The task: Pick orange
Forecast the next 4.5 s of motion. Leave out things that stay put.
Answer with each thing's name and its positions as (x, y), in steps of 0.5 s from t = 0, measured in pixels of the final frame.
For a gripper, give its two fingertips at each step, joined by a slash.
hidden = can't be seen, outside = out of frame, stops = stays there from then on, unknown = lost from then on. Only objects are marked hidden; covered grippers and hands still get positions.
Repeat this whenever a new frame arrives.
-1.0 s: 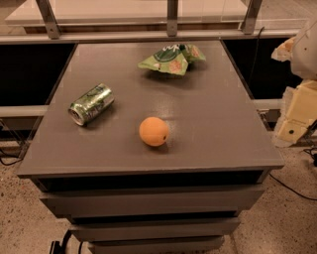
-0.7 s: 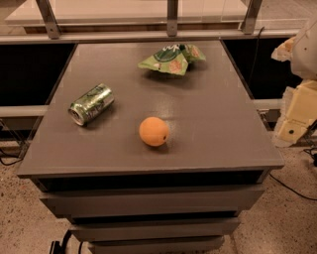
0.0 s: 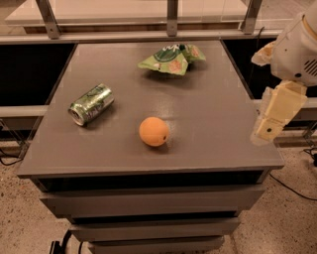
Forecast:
orange: (154, 131) (154, 131) (154, 131) (154, 131) (154, 131) (153, 133) (153, 133) (155, 126) (161, 105) (165, 89)
robot gripper: (257, 142)/(252, 60) (218, 149)/(216, 74) (190, 154)/(190, 85) (168, 158)/(169, 95) (146, 162)/(148, 104) (142, 155)/(142, 119) (142, 151)/(141, 124) (143, 143)/(142, 117) (149, 122)/(147, 96) (154, 107)/(151, 82)

